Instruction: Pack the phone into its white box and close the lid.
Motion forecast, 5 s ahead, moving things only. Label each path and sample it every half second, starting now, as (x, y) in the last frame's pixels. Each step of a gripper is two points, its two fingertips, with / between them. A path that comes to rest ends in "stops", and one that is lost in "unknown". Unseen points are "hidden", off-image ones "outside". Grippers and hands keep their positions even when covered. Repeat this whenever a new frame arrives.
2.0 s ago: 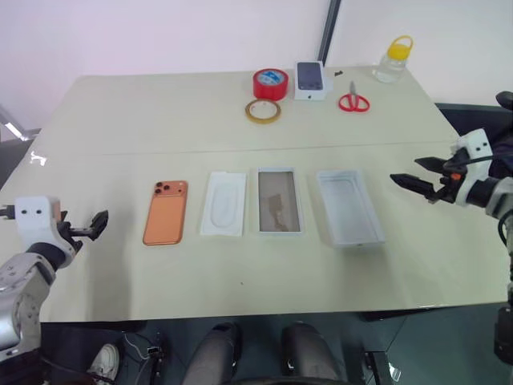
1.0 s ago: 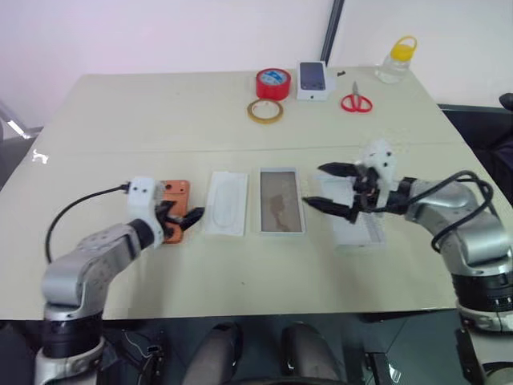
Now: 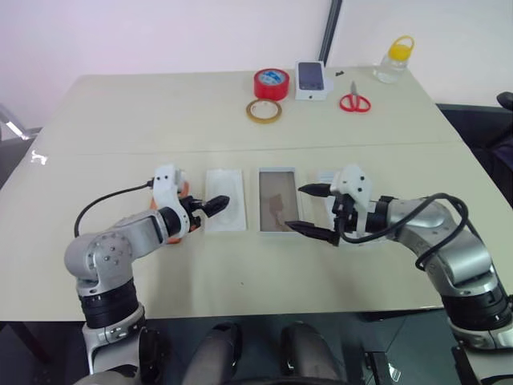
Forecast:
white insert tray: (225, 201) (229, 201) (226, 194) (211, 179) (205, 167) (216, 171) (236, 191) (240, 193) (238, 199) stops
white box base with brown interior: (280, 201) (280, 201) (281, 201) (272, 201) (247, 201) (244, 201) stops
left gripper: (229, 198)/(206, 218) (230, 205)/(216, 218) (214, 201)/(212, 210) (200, 187)/(198, 196) (194, 176)/(192, 185) (203, 179)/(200, 188) (223, 198)/(222, 208) (245, 193)/(224, 215) (228, 172)/(204, 199) (184, 212)/(156, 197) (189, 228)/(163, 212)
right gripper: (285, 223)/(298, 189) (282, 235)/(291, 198) (277, 242)/(283, 212) (262, 242)/(264, 227) (235, 236)/(238, 227) (252, 224)/(256, 196) (270, 216)/(277, 190) (273, 211)/(281, 185) (257, 176)/(260, 174) (228, 180)/(229, 177) (229, 186)/(231, 183)

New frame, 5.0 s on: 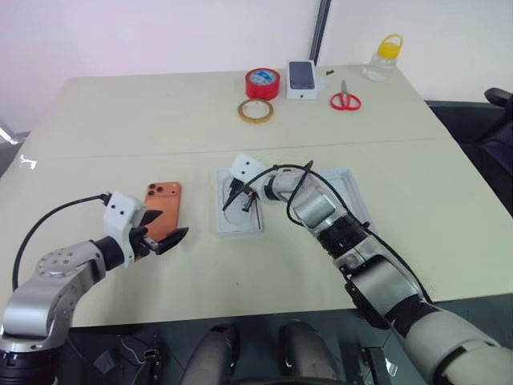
orange smartphone: (166, 213) (166, 213) (166, 213) (169, 213) (182, 210) (181, 209) (190, 201) (190, 171) (243, 194) (248, 200) (247, 200)
left gripper: (189, 228)/(163, 212) (191, 223)/(165, 207) (153, 199)/(130, 221) (174, 211)/(149, 231) (186, 209)/(167, 228) (186, 209)/(171, 224) (192, 209)/(184, 217) (192, 178)/(185, 188) (242, 199)/(236, 206) (253, 192)/(232, 213) (246, 183)/(224, 205)
right gripper: (229, 186)/(231, 183) (233, 194)/(235, 191) (196, 199)/(197, 196) (184, 222)/(185, 219) (188, 225)/(189, 222) (189, 225)/(190, 222) (200, 217)/(200, 213) (232, 190)/(233, 187) (268, 187)/(269, 184) stops

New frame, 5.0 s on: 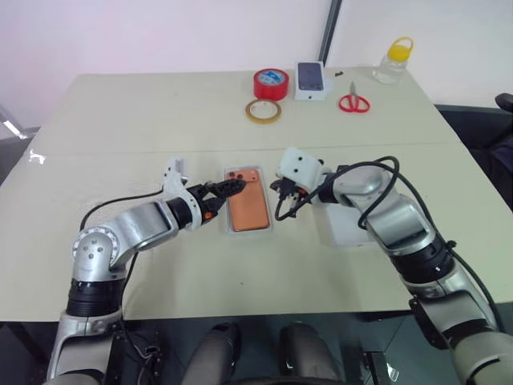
orange smartphone: (247, 200) (247, 200) (247, 200) (247, 200) (247, 200) (245, 200) (247, 199) (261, 203) (290, 213) (319, 224) (313, 224)
white insert tray: (246, 199) (246, 199) (246, 199) (246, 199) (246, 199) (246, 199) (248, 199) (262, 203) (290, 213) (319, 224) (313, 224)
white box base with brown interior: (247, 201) (247, 201) (247, 201) (247, 201) (247, 201) (247, 201) (248, 200) (262, 204) (290, 214) (319, 225) (313, 224)
white box lid with phone picture: (350, 209) (350, 209) (350, 209) (350, 209) (350, 209) (350, 209) (350, 209) (353, 208) (360, 208) (366, 208) (367, 208)
left gripper: (246, 183)/(224, 205) (214, 195)/(203, 204) (206, 204)/(204, 207) (206, 212)/(204, 214) (205, 220)/(204, 222) (207, 214)/(206, 217) (216, 204)/(214, 207) (240, 207)/(238, 210) (267, 219)/(266, 222) (295, 231)/(293, 233) (289, 226)/(288, 228)
right gripper: (270, 187)/(272, 184) (271, 190)/(273, 187) (268, 200)/(269, 197) (264, 214)/(265, 211) (261, 228)/(261, 225) (266, 213)/(267, 211) (271, 193)/(273, 190) (274, 201)/(276, 197) (302, 212)/(303, 205) (330, 223)/(331, 213) (329, 227)/(331, 215)

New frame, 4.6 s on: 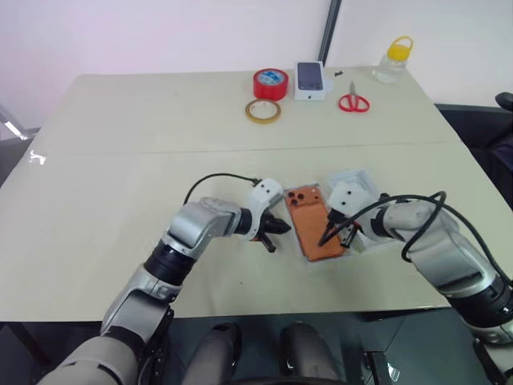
white box lid with phone picture: (366, 208) (367, 208) (368, 208) (369, 209) (368, 208) (338, 203) (269, 194) (267, 209) (288, 213) (282, 214) (289, 215)
left gripper: (292, 227)/(290, 229) (289, 226)/(287, 228) (286, 224)/(284, 227) (275, 224)/(274, 226) (268, 225)/(266, 227) (258, 213)/(256, 216) (233, 183)/(231, 186) (249, 191)/(248, 194) (283, 204)/(281, 206) (273, 196)/(271, 199) (255, 199)/(253, 201)
right gripper: (328, 226)/(329, 215) (329, 227)/(331, 215) (331, 228)/(333, 216) (338, 224)/(347, 201) (348, 221)/(352, 193) (322, 214)/(323, 194) (255, 197)/(264, 198) (265, 192)/(272, 200) (308, 185)/(312, 185) (332, 194)/(335, 178) (317, 211)/(320, 199)

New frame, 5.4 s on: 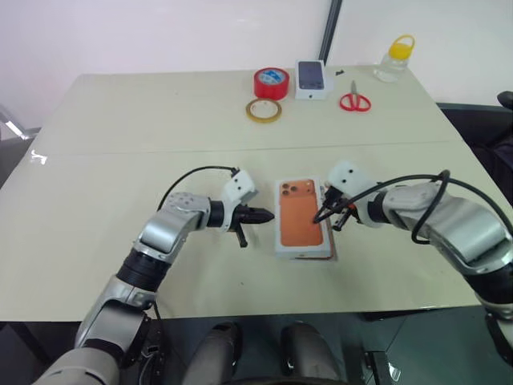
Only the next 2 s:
white box lid with phone picture: (302, 217) (312, 221) (313, 222) stops
left gripper: (275, 215)/(273, 217) (285, 217)/(283, 220) (286, 222)/(285, 225) (291, 213)/(290, 215) (297, 203)/(295, 205)
right gripper: (323, 211)/(325, 198) (330, 214)/(333, 205) (332, 218)/(334, 210) (331, 230)/(333, 225) (329, 242)/(331, 240)

